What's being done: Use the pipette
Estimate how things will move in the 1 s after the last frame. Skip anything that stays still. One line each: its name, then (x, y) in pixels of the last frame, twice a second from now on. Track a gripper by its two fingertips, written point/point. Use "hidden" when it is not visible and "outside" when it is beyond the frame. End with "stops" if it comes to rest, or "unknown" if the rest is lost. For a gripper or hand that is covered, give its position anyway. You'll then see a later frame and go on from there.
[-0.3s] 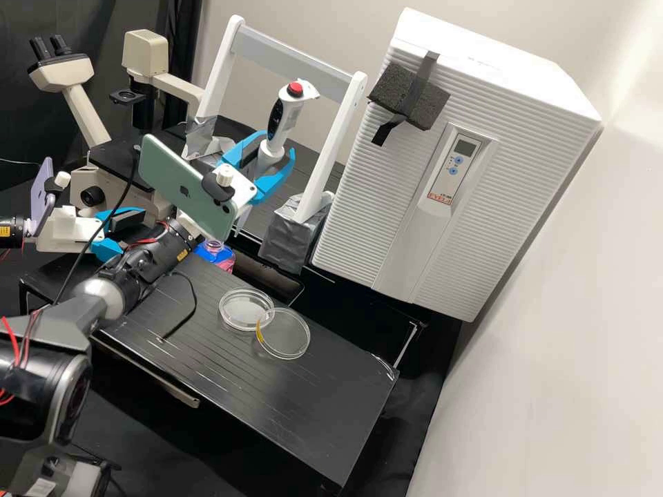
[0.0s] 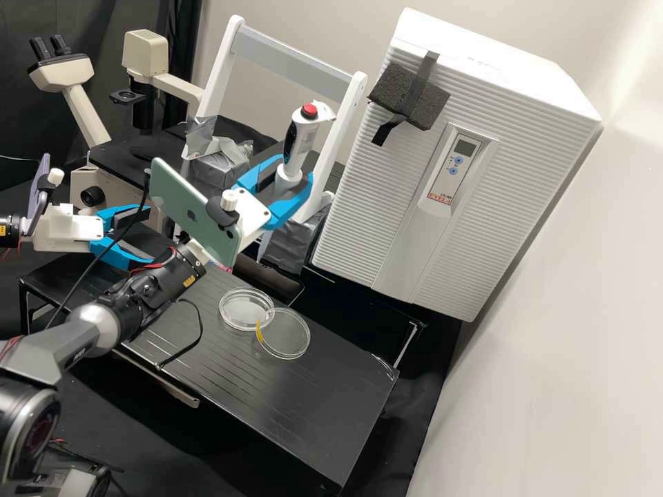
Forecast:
white pipette with red button: (290, 172) (293, 184) (286, 196)
robot's right gripper: (306, 181)/(283, 160) (310, 195)/(285, 174) (302, 205)/(279, 185)

